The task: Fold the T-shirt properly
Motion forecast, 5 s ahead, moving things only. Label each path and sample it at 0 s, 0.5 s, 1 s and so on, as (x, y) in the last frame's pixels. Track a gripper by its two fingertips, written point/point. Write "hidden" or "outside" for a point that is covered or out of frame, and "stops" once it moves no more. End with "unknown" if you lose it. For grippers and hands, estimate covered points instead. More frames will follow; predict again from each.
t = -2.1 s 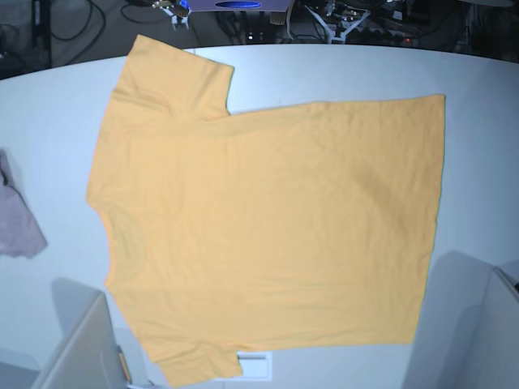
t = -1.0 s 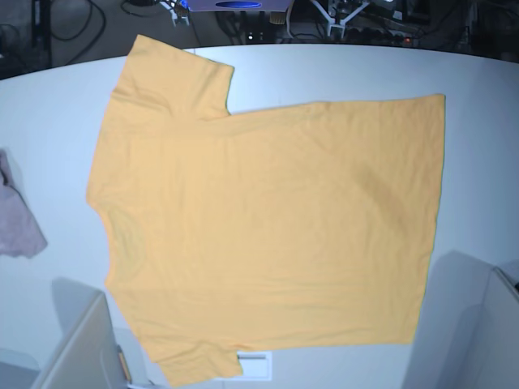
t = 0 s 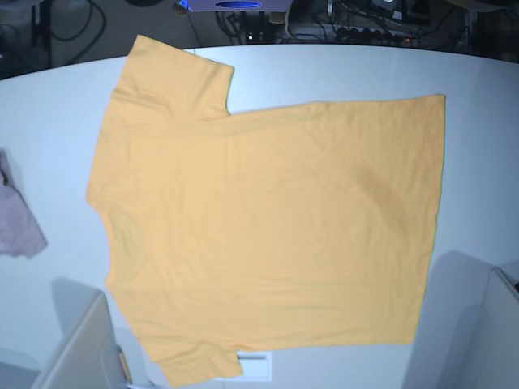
robot's left gripper: outside outside (389, 22)/(389, 22) (380, 37)/(380, 37) (414, 72)/(377, 72) (411, 98)/(376, 97) (410, 89)/(374, 88) (401, 81)/(363, 76) (434, 90)/(400, 94) stops
robot's right gripper: outside outside (79, 64)/(79, 64) (87, 99)/(86, 99) (85, 133)/(72, 119) (54, 121)/(40, 106) (81, 100)/(64, 89) (110, 95)/(87, 89) (86, 127)/(65, 119) (106, 121)/(86, 111) (108, 120)/(88, 111)

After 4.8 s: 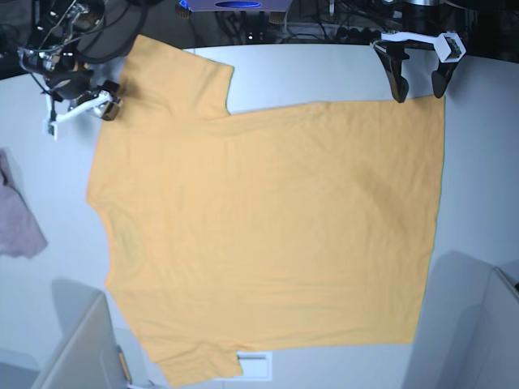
mauve cloth: (15, 216) (15, 216) (15, 216) (15, 216) (15, 216) (15, 216) (15, 216) (15, 216) (15, 214) (17, 133) (19, 26)
robot's left gripper: (434, 93)/(400, 97) (432, 93)/(399, 97) (432, 92)/(398, 97) (432, 93)/(398, 97) (431, 93)/(398, 97) (431, 93)/(398, 97) (432, 93)/(399, 97) (433, 93)/(400, 98) (440, 79)/(415, 92) (466, 72)/(449, 91) (444, 87)/(428, 106)
robot's right gripper: (108, 121)/(88, 111) (108, 120)/(88, 110) (108, 117)/(88, 107) (108, 114)/(88, 104) (108, 112)/(88, 103) (107, 115)/(87, 106) (116, 115)/(98, 104) (139, 116)/(121, 107) (132, 107)/(132, 107) stops

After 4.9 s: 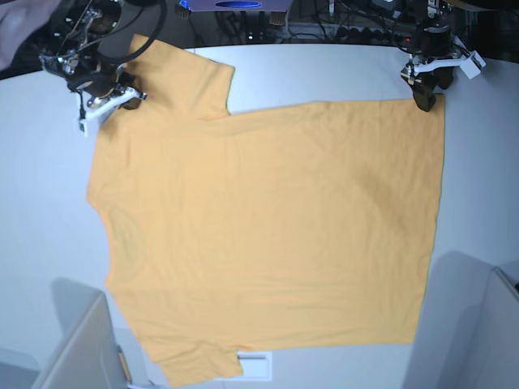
yellow T-shirt: (255, 219) (255, 219) (255, 219) (255, 219) (255, 219) (253, 211) (250, 205) stops
robot's left gripper: (442, 87)/(426, 106) (445, 89)/(434, 111) (439, 101)/(428, 123) (436, 106)/(426, 127) (425, 109)/(425, 110) (426, 105)/(425, 105) (422, 104)/(421, 105) (421, 112)/(421, 112) (421, 122)/(421, 122) stops
robot's right gripper: (132, 106)/(132, 106) (133, 105)/(132, 105) (132, 105)/(132, 105) (133, 105)/(132, 105) (133, 105)/(132, 105) (118, 95)/(117, 94) (117, 91)/(117, 90) (111, 102)/(111, 101) (108, 121)/(108, 121) (114, 117)/(113, 117) (115, 108)/(115, 108)

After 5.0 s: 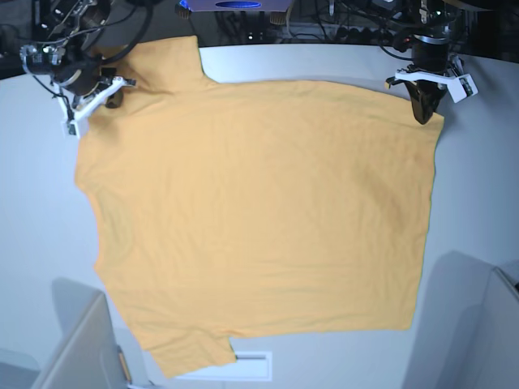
yellow T-shirt: (248, 203) (248, 203) (249, 199) (249, 196) (248, 201) (248, 216) (251, 228) (252, 233) stops
robot's left gripper: (421, 119)/(420, 119) (421, 119)/(421, 119) (421, 105)/(420, 105) (423, 89)/(423, 89) (426, 128)/(425, 129) (439, 152)/(439, 152) (440, 151)/(440, 151) (433, 169)/(432, 169) (434, 181)/(433, 181) (429, 193)/(428, 193) (445, 207)/(421, 226)
robot's right gripper: (115, 108)/(115, 108) (116, 106)/(115, 106) (117, 94)/(117, 94) (120, 78)/(119, 78) (130, 118)/(130, 118) (121, 160)/(121, 160) (123, 184)/(123, 184) (121, 209)/(121, 209) (130, 221)/(129, 220) (127, 220)/(121, 211) (80, 217)/(71, 204)

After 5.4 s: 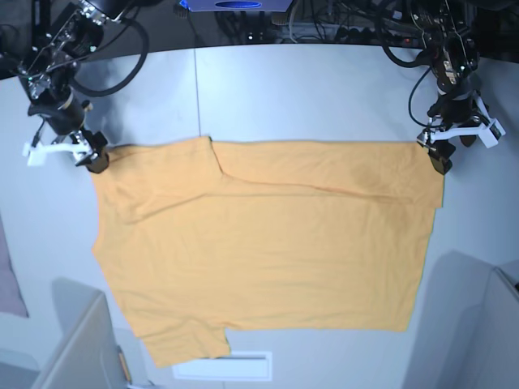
yellow T-shirt: (254, 237) (254, 237) (254, 237) (254, 237) (254, 237) (259, 217) (258, 186) (257, 171) stops
robot's left gripper: (463, 146)/(441, 170) (454, 133)/(433, 156) (448, 143)/(429, 167) (433, 154)/(428, 160) (431, 155)/(430, 155) (436, 132)/(435, 133) (435, 92)/(434, 92) (433, 75)/(433, 76) (434, 75)/(433, 76) (468, 69)/(445, 91) (465, 150)/(439, 171)
robot's right gripper: (94, 173)/(83, 154) (103, 165)/(96, 145) (97, 168)/(90, 148) (96, 169)/(90, 150) (94, 162)/(94, 161) (96, 144)/(96, 143) (80, 114)/(80, 113) (81, 93)/(81, 92) (81, 91)/(81, 90) (60, 114)/(50, 94) (59, 185)/(49, 166)

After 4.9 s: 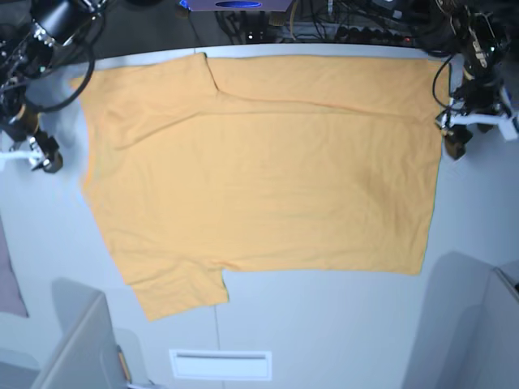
yellow T-shirt: (256, 169) (256, 169) (256, 169) (256, 169) (256, 169) (260, 164) (264, 158) (264, 153) stops
robot's left gripper: (478, 132)/(453, 154) (482, 101)/(472, 114) (468, 59)/(445, 83) (445, 78)/(423, 101) (439, 82)/(420, 101) (425, 85)/(423, 87) (428, 67)/(428, 68) (430, 69)/(429, 69) (435, 67)/(434, 67) (442, 63)/(427, 74) (490, 103)/(470, 123)
robot's right gripper: (52, 170)/(42, 151) (68, 135)/(60, 114) (61, 103)/(54, 81) (63, 100)/(56, 79) (72, 93)/(66, 73) (73, 89)/(73, 88) (74, 82)/(74, 82) (75, 69)/(75, 68) (72, 73)/(71, 72) (71, 89)/(62, 73) (87, 175)/(77, 159)

